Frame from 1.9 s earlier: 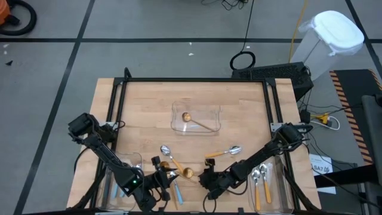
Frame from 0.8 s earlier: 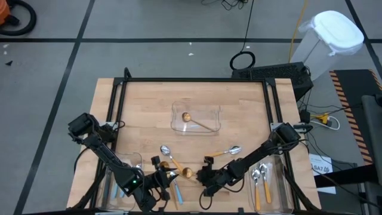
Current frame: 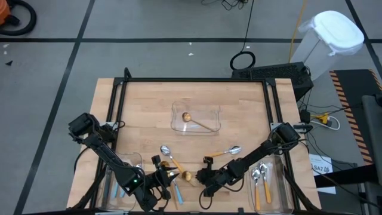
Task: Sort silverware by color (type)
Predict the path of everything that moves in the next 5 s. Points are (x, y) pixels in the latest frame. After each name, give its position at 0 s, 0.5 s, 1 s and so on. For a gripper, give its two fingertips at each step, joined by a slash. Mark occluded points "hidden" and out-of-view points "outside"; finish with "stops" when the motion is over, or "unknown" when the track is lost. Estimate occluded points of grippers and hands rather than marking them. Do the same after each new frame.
gold spoon: (200, 180) (203, 164) (203, 150) (199, 136) (194, 126) (192, 120) (194, 120) (194, 122) (194, 127) stops
robot's right gripper: (196, 174)/(196, 174) (198, 163)/(198, 163) (200, 148)/(200, 148) (196, 130)/(196, 129) (188, 122)/(188, 122) (185, 120)/(185, 119) (188, 118)/(188, 118) (189, 119)/(190, 118) (190, 125)/(190, 122) (201, 169)/(201, 165) (209, 186)/(209, 181)

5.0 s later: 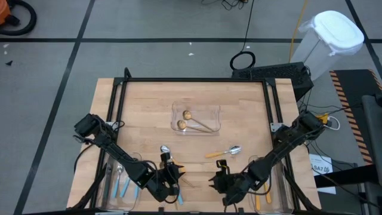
robot's left gripper: (184, 167)/(185, 172) (199, 164)/(200, 169) (211, 157)/(212, 162) (213, 149)/(214, 158) (213, 153)/(213, 157) (212, 154)/(212, 154) (212, 155)/(212, 156) (222, 147)/(222, 154) (221, 148)/(221, 155) (219, 153)/(219, 155) (219, 156)/(219, 157)
robot's right gripper: (209, 186)/(209, 181) (213, 194)/(213, 189) (222, 189)/(221, 184) (224, 180)/(223, 175) (224, 179)/(223, 175) (224, 180)/(223, 176) (225, 181)/(224, 176) (236, 184)/(235, 179) stops

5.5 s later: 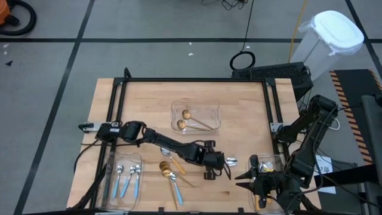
yellow-handled spoon: (220, 161) (219, 162) (218, 163) (217, 157) (216, 148) (216, 137) (219, 132) (220, 131) (220, 131) (222, 131) (222, 137)
robot's left gripper: (217, 159)/(217, 161) (213, 160)/(213, 162) (213, 162)/(213, 164) (211, 153)/(211, 154) (209, 153)/(209, 154) (204, 157)/(204, 158) (198, 170)/(198, 171) (190, 165)/(190, 166) (186, 154)/(186, 155) (190, 153)/(190, 154) (190, 156)/(190, 157)
robot's right gripper: (236, 185)/(235, 180) (236, 181)/(236, 177) (237, 169)/(237, 165) (234, 162)/(236, 158) (231, 163)/(233, 159) (225, 177)/(226, 173) (225, 166)/(226, 162) (221, 146)/(221, 142) (224, 131)/(224, 128) (227, 123)/(228, 120) (229, 132)/(231, 129)

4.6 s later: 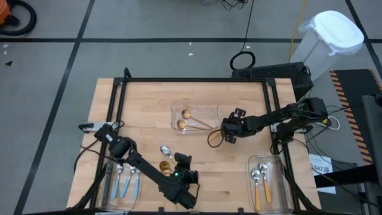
yellow-handled spoon: (222, 131) (222, 139) (220, 155) (218, 164) (218, 165) (217, 169) (222, 181) (236, 191) (246, 191) (256, 191) (258, 191)
robot's left gripper: (191, 155)/(191, 156) (190, 156)/(190, 157) (191, 158)/(191, 158) (193, 160)/(193, 160) (193, 160)/(193, 161) (192, 161)/(192, 162) (190, 170)/(190, 170) (188, 175)/(188, 175) (185, 180)/(185, 180) stops
robot's right gripper: (229, 123)/(230, 120) (230, 136)/(231, 133) (228, 155)/(228, 151) (222, 164)/(221, 156) (223, 165)/(222, 160) (218, 166)/(218, 166) (224, 179)/(223, 179) (249, 186)/(249, 185) (266, 181)/(266, 181) (271, 178)/(271, 178) (273, 181)/(273, 181)

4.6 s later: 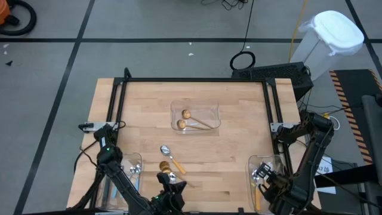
robot's left gripper: (186, 180)/(186, 181) (188, 181)/(188, 182) (188, 181)/(188, 182) (188, 179)/(188, 180) (186, 175)/(187, 177) (180, 165)/(183, 171) (165, 147)/(169, 155) (160, 160)/(165, 169) (153, 167)/(158, 177) stops
robot's right gripper: (273, 178)/(273, 178) (272, 181)/(272, 181) (273, 180)/(271, 178) (260, 190)/(259, 189) (219, 193)/(219, 192) (193, 191)/(193, 189) (187, 193)/(188, 191) (182, 181)/(183, 180) (183, 179)/(184, 176) (185, 182)/(186, 178) (185, 178)/(186, 175)

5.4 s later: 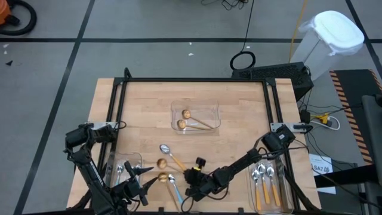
gold spoon: (175, 169) (174, 165) (174, 165) (174, 165) (174, 165) (172, 164) (171, 160) (180, 150) (189, 133) (192, 120) (196, 117)
robot's left gripper: (154, 167)/(158, 176) (154, 167)/(158, 176) (156, 164)/(161, 173) (156, 164)/(160, 172) (156, 164)/(160, 172) (156, 164)/(160, 172) (155, 163)/(160, 172) (156, 159)/(160, 168) (161, 148)/(166, 155) (163, 143)/(167, 150) (163, 143)/(167, 150)
robot's right gripper: (185, 170)/(185, 170) (182, 168)/(182, 168) (173, 163)/(173, 162) (172, 166)/(173, 162) (172, 164)/(173, 160) (170, 162)/(170, 162) (167, 159)/(168, 159) (179, 150)/(179, 149) (190, 130)/(190, 129) (187, 117)/(187, 116) (195, 115)/(195, 115)

